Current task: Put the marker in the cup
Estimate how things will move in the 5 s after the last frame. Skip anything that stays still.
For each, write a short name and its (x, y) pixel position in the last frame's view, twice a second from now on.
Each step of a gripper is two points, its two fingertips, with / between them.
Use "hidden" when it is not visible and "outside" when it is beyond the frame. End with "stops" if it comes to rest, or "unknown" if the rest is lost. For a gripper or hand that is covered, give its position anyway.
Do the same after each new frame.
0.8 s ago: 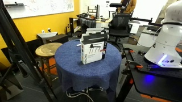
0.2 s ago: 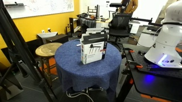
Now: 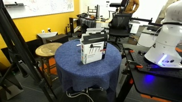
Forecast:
gripper: (123, 11)/(120, 13) (115, 17)/(111, 18) (108, 22)/(103, 22) (99, 26)/(92, 25) (92, 30)/(84, 27) (88, 33)/(80, 30) (86, 36)/(79, 33) (89, 42)/(81, 39) (90, 42)/(82, 40) (89, 45)/(82, 43) (87, 45)/(83, 44)

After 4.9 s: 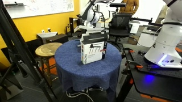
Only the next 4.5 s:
white marker with blue cap: (82, 44) (82, 43) (83, 41) (83, 38) hidden hidden (86, 30) (86, 28) (86, 30) hidden
gripper: (88, 45)/(83, 44) (85, 44)/(83, 44) (83, 40)/(81, 39) (84, 35)/(82, 35) (86, 33)/(84, 33) (88, 33)/(86, 32) (87, 28)/(85, 27) (86, 26)/(84, 25) (86, 27)/(84, 27) (87, 30)/(85, 30)

